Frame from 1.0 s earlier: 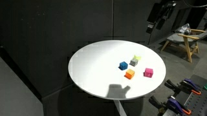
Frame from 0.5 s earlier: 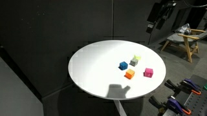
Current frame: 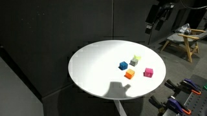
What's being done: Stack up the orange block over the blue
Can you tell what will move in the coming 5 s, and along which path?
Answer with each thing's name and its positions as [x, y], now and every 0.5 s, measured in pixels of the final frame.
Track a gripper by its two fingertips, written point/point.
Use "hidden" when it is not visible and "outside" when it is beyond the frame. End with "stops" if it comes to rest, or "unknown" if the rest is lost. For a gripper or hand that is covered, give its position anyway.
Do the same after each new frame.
gripper: [158, 31]/[148, 34] [153, 33]/[143, 35] [147, 41]/[138, 43] [141, 46]/[132, 49] [138, 48]/[130, 52] [138, 49]/[130, 52] [138, 54]/[130, 58] [136, 59]/[129, 64] [136, 63]/[128, 67] [133, 65]/[126, 69] [134, 68]/[126, 72]

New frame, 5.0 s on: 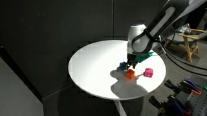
orange block: [130, 74] [130, 74] [129, 71] [130, 65] [130, 61] [129, 60] [128, 61] [127, 62] stops
gripper: [134, 68]/[126, 72] [132, 71]/[127, 73] [131, 69]/[127, 72] [132, 61]/[128, 63] [133, 57]/[129, 58] [131, 56]/[127, 58] [129, 58]/[125, 60] [130, 57]/[122, 60] [130, 54]/[122, 57] [134, 49]/[125, 51] [139, 44]/[130, 47]

